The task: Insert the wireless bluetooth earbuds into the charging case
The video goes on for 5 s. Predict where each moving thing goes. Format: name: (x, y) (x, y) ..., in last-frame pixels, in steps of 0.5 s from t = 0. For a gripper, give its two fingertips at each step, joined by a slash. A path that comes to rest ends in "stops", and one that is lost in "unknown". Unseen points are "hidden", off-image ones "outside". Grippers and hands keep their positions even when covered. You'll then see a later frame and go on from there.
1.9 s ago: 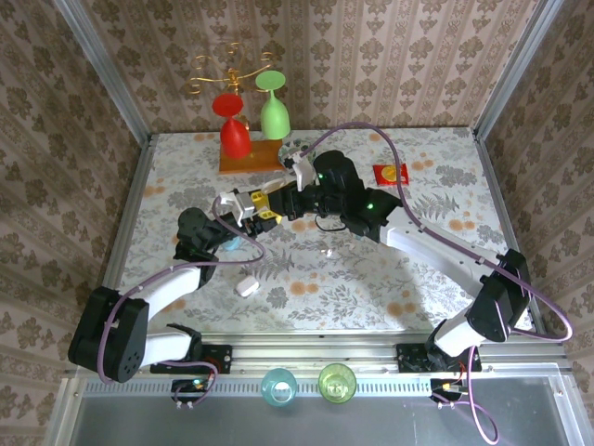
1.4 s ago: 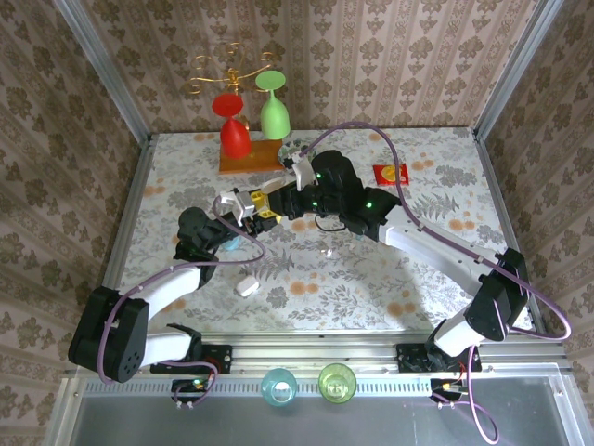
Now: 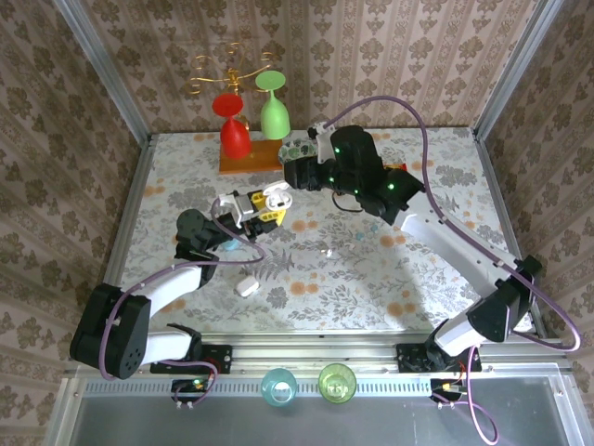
white charging case: (278, 197) (278, 198) (278, 198) (282, 196) (300, 194) (318, 191) (329, 192) (336, 195) (341, 197) stops
robot's left gripper: (279, 197)/(284, 208) (278, 197)/(283, 209) (277, 195)/(282, 205) (277, 192)/(283, 203) (271, 182)/(288, 211) (271, 200)/(293, 229) (264, 209)/(287, 234) (229, 207)/(259, 224) (212, 226)/(241, 239) (221, 242)/(235, 249) (228, 241)/(236, 246)
robot's right gripper: (286, 168)/(303, 163) (284, 185)/(303, 181) (287, 187)/(297, 198) (279, 187)/(282, 196) (286, 186)/(287, 191) (322, 179)/(325, 183) (331, 189)/(335, 193) (346, 183)/(362, 193) (341, 194)/(360, 198) stops

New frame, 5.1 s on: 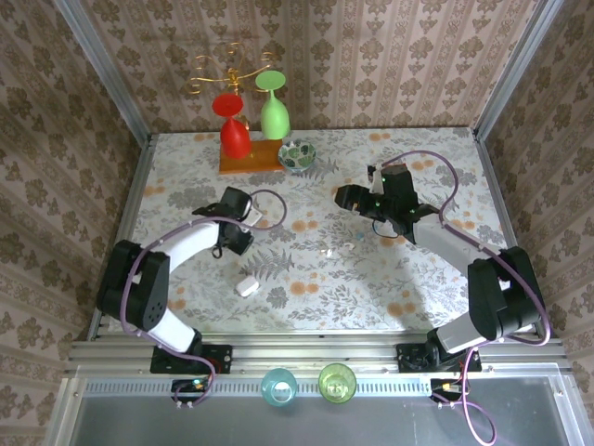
blue charging case: hidden hidden (303, 232) (299, 224) (291, 198) (283, 203) (282, 204) (283, 205) (284, 206) (287, 210) (290, 212)
robot's left gripper: (236, 238)/(243, 243) (282, 224)/(286, 233) (293, 228)/(297, 238) (285, 219)/(295, 242) (275, 197)/(291, 226) (281, 198)/(290, 219) (281, 200)/(289, 219) (283, 199)/(289, 219) (283, 202)/(287, 213) (286, 208)/(289, 219) (291, 212)/(293, 222)
robot's right gripper: (336, 196)/(353, 201) (318, 212)/(329, 221) (301, 225)/(308, 230) (303, 218)/(305, 221) (298, 195)/(297, 199) (290, 201)/(289, 205) (289, 202)/(288, 206) (289, 202)/(288, 206) (289, 202)/(288, 206) (296, 198)/(301, 205) (293, 224)/(302, 208)

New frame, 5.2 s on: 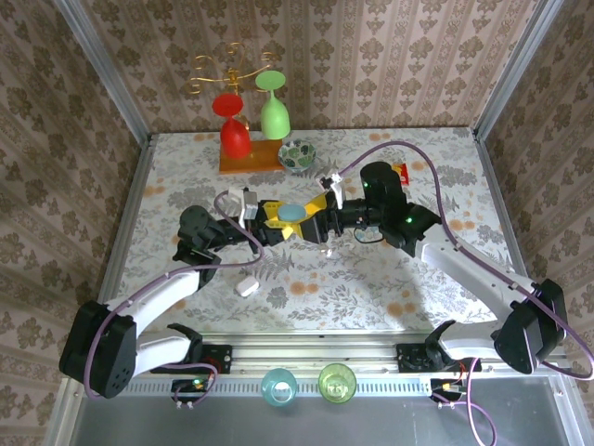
robot's left gripper: (293, 212)/(294, 223) (294, 213)/(295, 223) (294, 215)/(296, 225) (297, 218)/(298, 228) (298, 216)/(298, 226) (300, 212)/(301, 233) (303, 215)/(304, 234) (304, 217)/(304, 232) (304, 218)/(304, 230) (304, 219)/(305, 230) (297, 213)/(298, 224)
robot's right gripper: (294, 226)/(304, 210) (298, 217)/(309, 203) (299, 210)/(309, 197) (302, 207)/(310, 193) (305, 206)/(305, 205) (309, 205)/(309, 204) (308, 206)/(309, 205) (307, 207)/(308, 206) (307, 207)/(308, 206) (305, 215)/(314, 195) (339, 203)/(354, 183)

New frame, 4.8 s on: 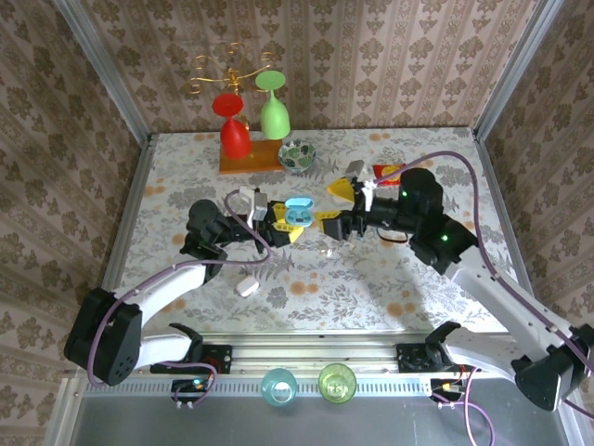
blue earbud: (359, 236) (359, 236) (359, 236) hidden hidden hidden hidden hidden hidden hidden (302, 219)
robot's right gripper: (316, 214)/(328, 190) (363, 187)/(384, 186) (358, 218)/(378, 218) (358, 229)/(368, 226) (357, 233)/(365, 230) (357, 236)/(365, 233) (359, 237)/(364, 235) (349, 227)/(354, 227) (332, 226)/(335, 228) (324, 222)/(326, 223) (306, 218)/(308, 217)

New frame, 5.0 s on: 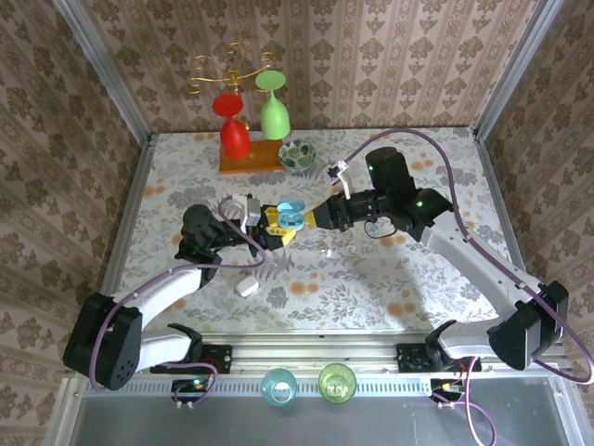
robot's right gripper: (306, 218)/(308, 217) (300, 218)/(302, 216) (298, 220)/(300, 218) (297, 217)/(303, 213) (318, 213)/(328, 206) (360, 209)/(378, 210) (373, 222)/(385, 221) (371, 225)/(379, 224) (373, 229)/(380, 227) (373, 228)/(378, 227) (344, 214)/(350, 214)

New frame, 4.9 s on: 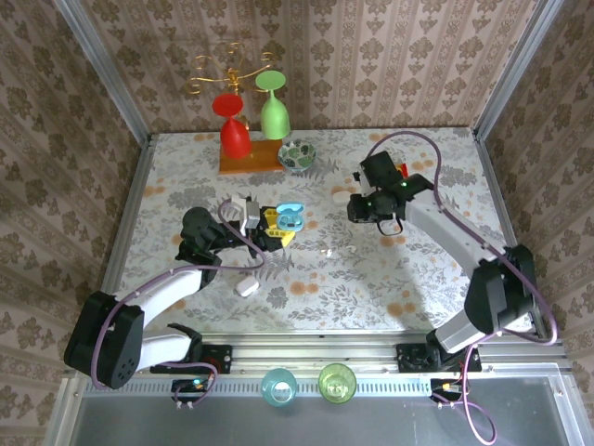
blue charging case: (290, 217) (286, 213) (284, 211) (282, 209) (280, 207) (278, 205) (277, 203) (277, 204) (279, 208) stops
blue earbud: (295, 223) (291, 218) hidden hidden hidden hidden hidden (282, 209) (284, 212) hidden hidden
blue earbud: hidden (308, 214) (294, 214) (279, 215) (274, 214) hidden hidden (273, 211) (275, 214) hidden hidden
robot's left gripper: (292, 219)/(293, 231) (288, 214)/(290, 226) (286, 213)/(289, 224) (285, 212)/(288, 223) (284, 210)/(287, 221) (281, 208)/(286, 219) (280, 208)/(285, 218) (279, 205)/(283, 216) (280, 208)/(285, 219) (284, 213)/(287, 225) (282, 207)/(286, 219)
robot's right gripper: (352, 214)/(358, 214) (310, 212)/(314, 212) (278, 213)/(281, 212) (275, 212)/(279, 211) (274, 212)/(277, 210) (272, 212)/(277, 210) (270, 213)/(280, 208) (286, 210)/(302, 202) (312, 198)/(328, 198) (286, 191)/(301, 195) (286, 200)/(298, 207)

